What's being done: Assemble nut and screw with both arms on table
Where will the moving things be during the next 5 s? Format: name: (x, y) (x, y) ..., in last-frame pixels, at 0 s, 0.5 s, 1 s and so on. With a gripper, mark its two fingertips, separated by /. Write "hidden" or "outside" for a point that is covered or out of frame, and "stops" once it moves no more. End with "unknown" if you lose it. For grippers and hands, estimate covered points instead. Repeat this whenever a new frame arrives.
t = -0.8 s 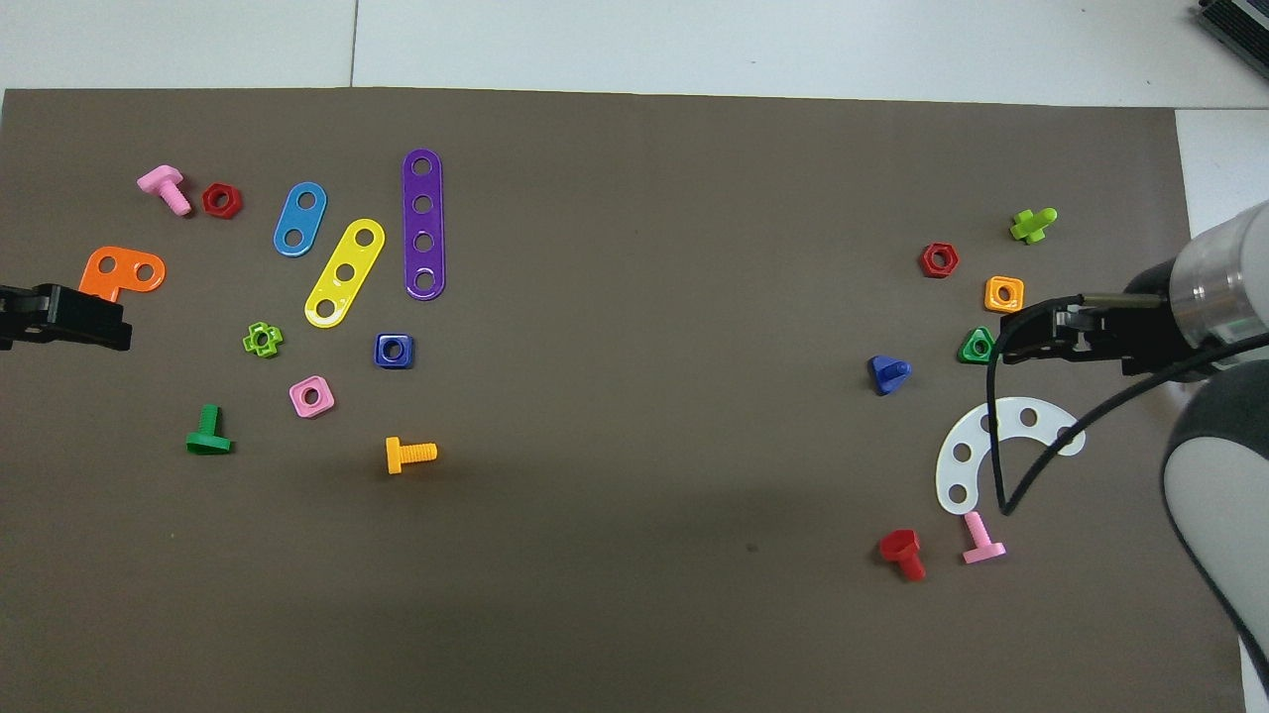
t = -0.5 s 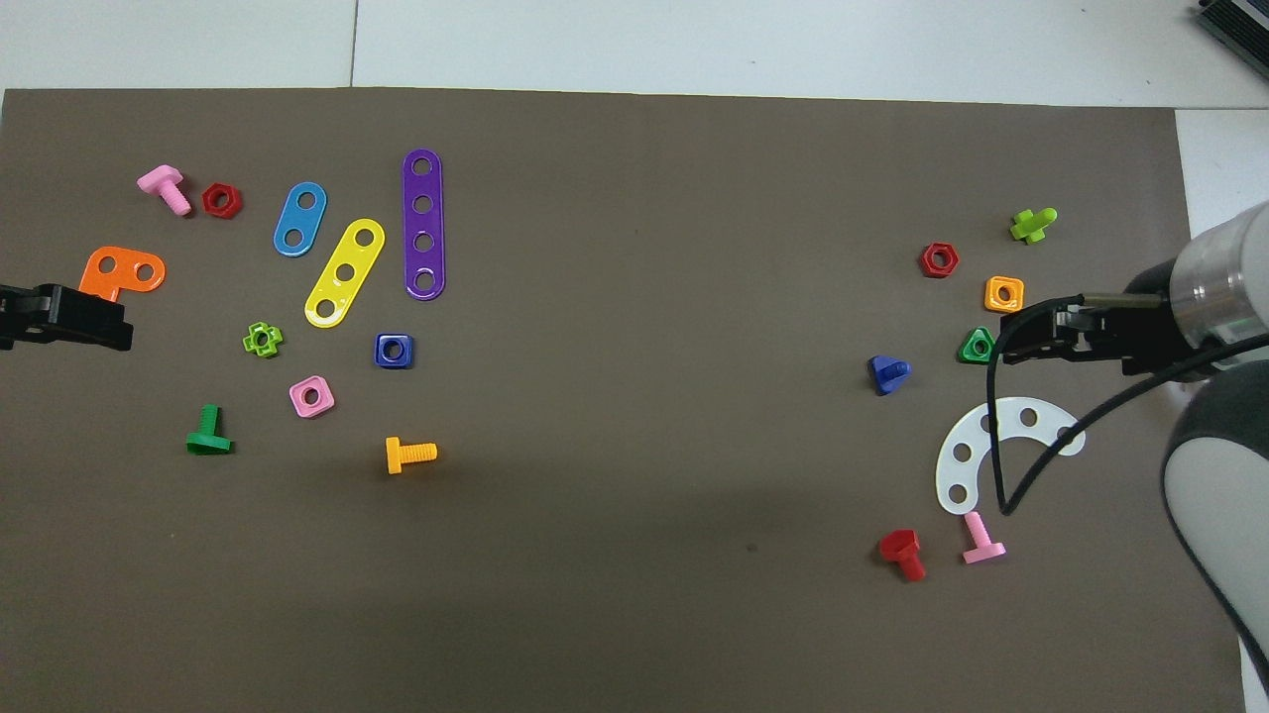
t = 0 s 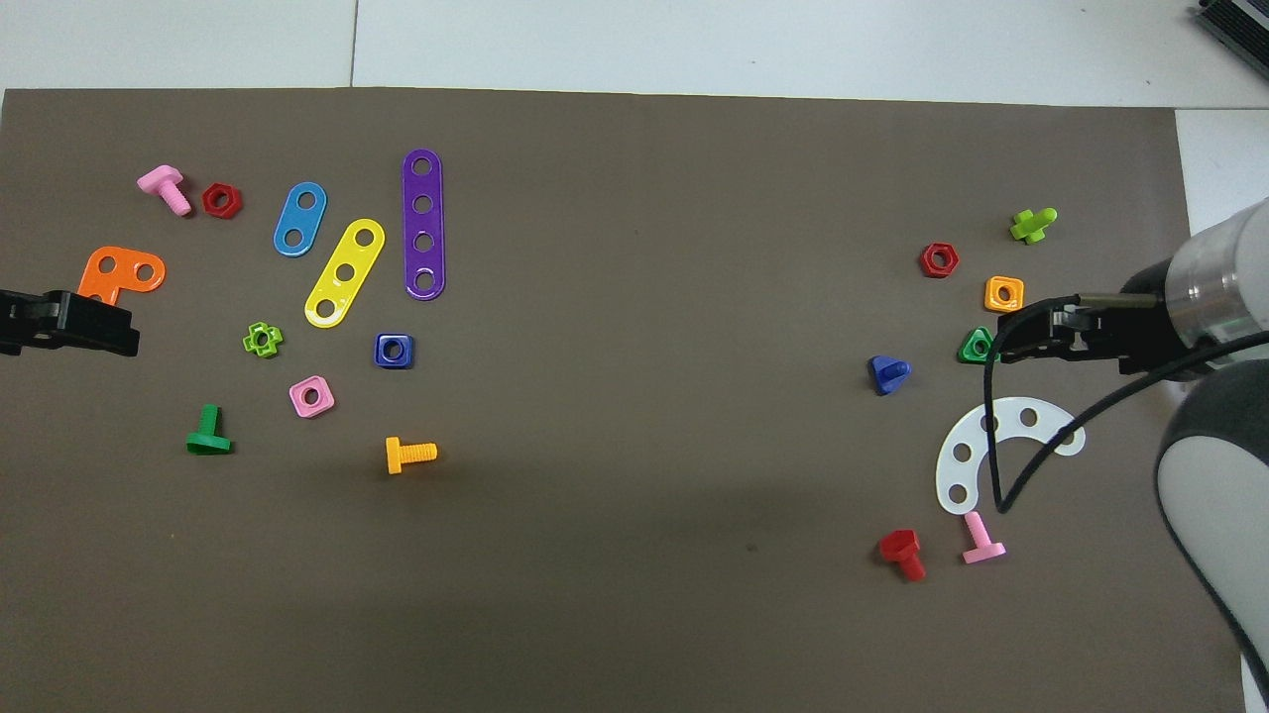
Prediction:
blue square nut: (395, 351) (395, 351) (395, 351) (395, 351) (395, 351) (395, 351) (400, 351) (396, 348) (386, 330) (377, 319) (389, 319)
blue triangular-head screw: (888, 372) (888, 372) (888, 372) (888, 372) (888, 372) (888, 372) (888, 372) (849, 365) (751, 376) hidden (668, 390)
robot's left gripper: (123, 341)/(11, 341) (215, 348)/(121, 352) (372, 318)/(293, 323) (420, 350)/(353, 351) (423, 362)/(361, 359) (424, 359)/(367, 356) (414, 359)/(381, 357) (412, 364)/(379, 362) (398, 340)/(363, 338) (392, 325)/(355, 326) (409, 322)/(372, 327)
robot's right gripper: (1120, 360)/(1010, 350) (1068, 356)/(970, 347) (1041, 360)/(954, 353) (981, 347)/(904, 343) (929, 354)/(862, 355) (919, 365)/(862, 368) (904, 369)/(871, 372) (880, 358)/(865, 359) (755, 371)/(741, 371) (678, 387)/(664, 386) (733, 382)/(667, 374)

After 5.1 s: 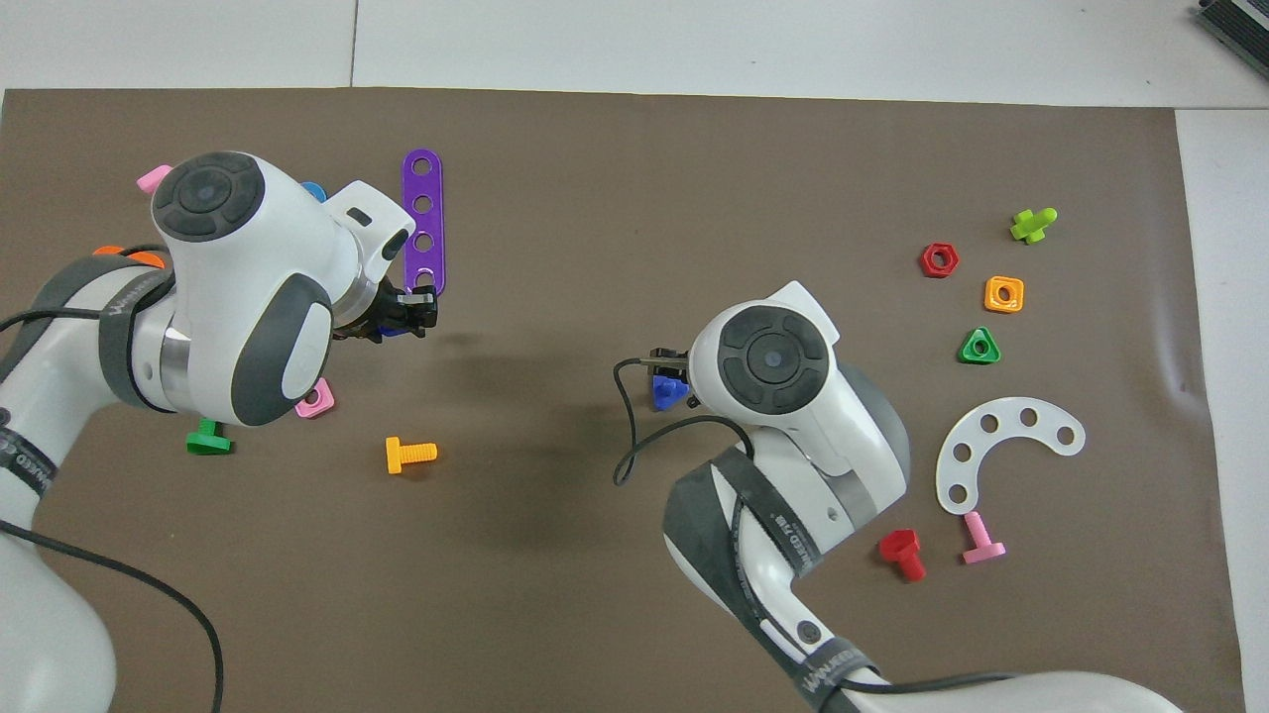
blue square nut: (393, 319) hidden hidden hidden hidden hidden hidden hidden hidden (672, 398) (672, 398)
robot's left gripper: (415, 323)/(378, 329) (488, 333)/(452, 342) (597, 353)/(564, 365) (667, 388)/(633, 400) (681, 385)/(648, 398) (686, 385)/(653, 397) (694, 388)/(662, 400) (696, 400)/(664, 411) (701, 391)/(640, 413) (603, 344)/(535, 371) (418, 356)/(333, 372)
robot's right gripper: (754, 378)/(680, 368) (928, 348)/(839, 338) (1101, 321)/(1002, 309) (1187, 308)/(1077, 291) (1171, 315)/(1063, 300) (1162, 321)/(1055, 307) stops

